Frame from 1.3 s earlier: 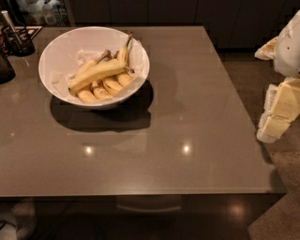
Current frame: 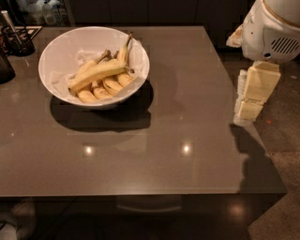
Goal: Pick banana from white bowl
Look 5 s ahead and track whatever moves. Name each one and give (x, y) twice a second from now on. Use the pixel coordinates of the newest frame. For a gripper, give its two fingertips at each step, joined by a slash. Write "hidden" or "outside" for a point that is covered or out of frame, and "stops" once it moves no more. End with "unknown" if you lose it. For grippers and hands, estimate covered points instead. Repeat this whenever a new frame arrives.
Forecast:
robot gripper: (241, 124)/(227, 44) (232, 119)/(219, 41) (217, 112)/(205, 38) (204, 107)/(192, 36) (192, 102)/(180, 34) (175, 97)/(164, 31) (149, 91)/(142, 28) (127, 87)/(123, 27) (114, 86)/(110, 30) (106, 83)/(103, 33) (102, 83)/(99, 38)

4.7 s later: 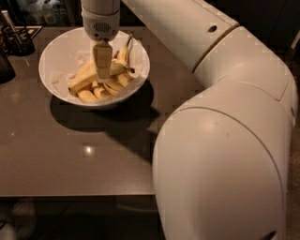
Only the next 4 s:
yellow banana: (98, 73) (98, 73) (98, 73) (98, 73) (97, 72) (98, 70) (101, 66) (105, 66) (112, 69)
robot gripper: (103, 82)/(100, 34) (102, 83)/(99, 39) (103, 84)/(101, 45) (104, 83)/(102, 53) (105, 78)/(103, 63) (105, 76)/(104, 62) (109, 72)/(107, 58) (113, 72)/(111, 56) (120, 78)/(118, 58)

